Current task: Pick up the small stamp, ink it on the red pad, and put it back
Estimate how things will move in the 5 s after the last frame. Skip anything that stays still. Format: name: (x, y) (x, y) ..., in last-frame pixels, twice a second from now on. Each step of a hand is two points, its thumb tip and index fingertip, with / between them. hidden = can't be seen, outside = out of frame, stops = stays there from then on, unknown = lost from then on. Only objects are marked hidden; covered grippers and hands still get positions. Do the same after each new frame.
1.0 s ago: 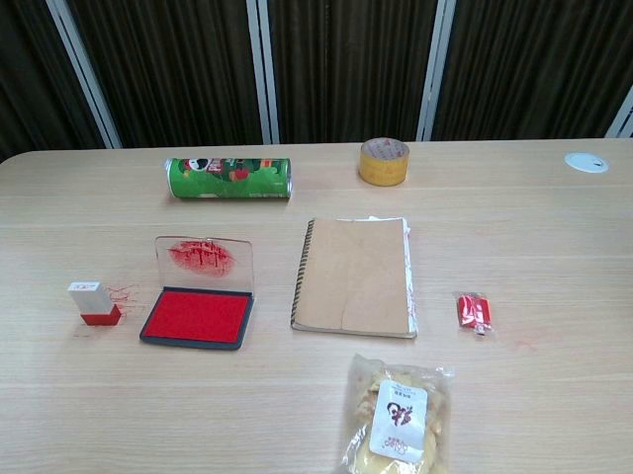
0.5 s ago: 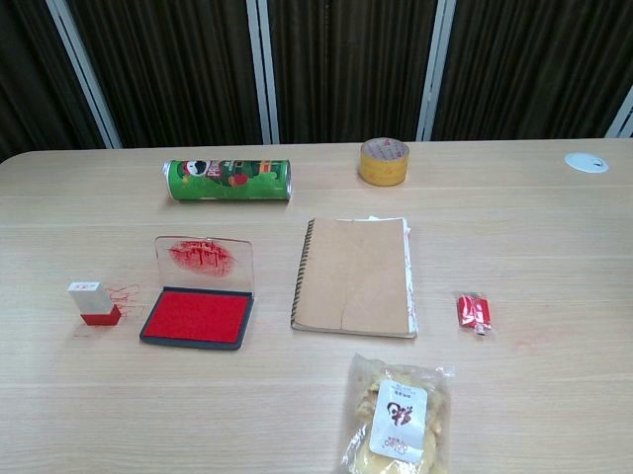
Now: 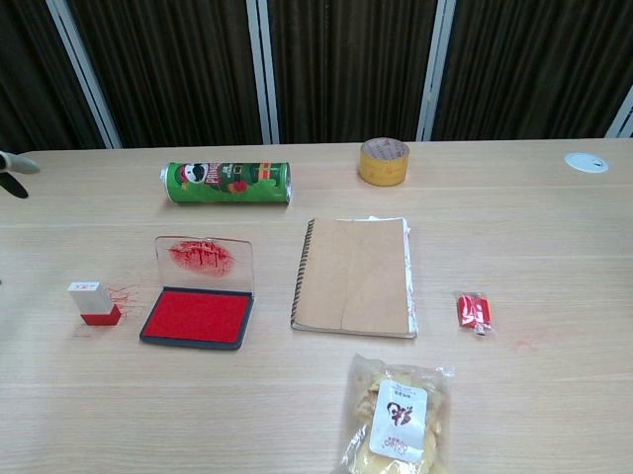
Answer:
small white stamp with red base: (95, 304) (95, 304) (95, 304) (95, 304) (95, 304) (96, 304) (104, 299) (132, 279) (162, 285) (182, 300) (184, 304)
five-fingered robot hand: (0, 282)/(39, 169) (47, 291)/(71, 231) (78, 292)/(97, 262) (86, 293)/(102, 271) (87, 295)/(101, 278) (90, 297)/(99, 282) (99, 292)/(104, 278) (127, 270)/(132, 256) (158, 276)/(163, 262) (179, 292)/(183, 277) (183, 298)/(187, 282)

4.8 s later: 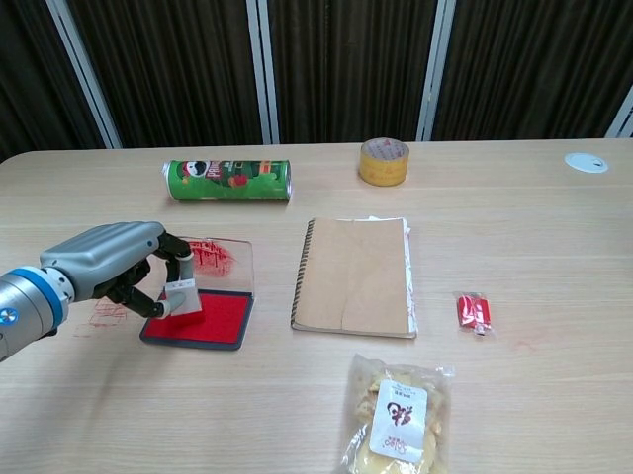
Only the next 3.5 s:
small white stamp with red base: (184, 303) (183, 304) (158, 279) (114, 271) (71, 286) (76, 297) stops
five-fingered robot hand: (183, 296)/(187, 281) (184, 300)/(187, 282) (157, 274)/(160, 256) (112, 264)/(115, 248) (70, 280)/(73, 264) (71, 291)/(77, 276) (69, 303)/(80, 276) (37, 257)/(59, 194)

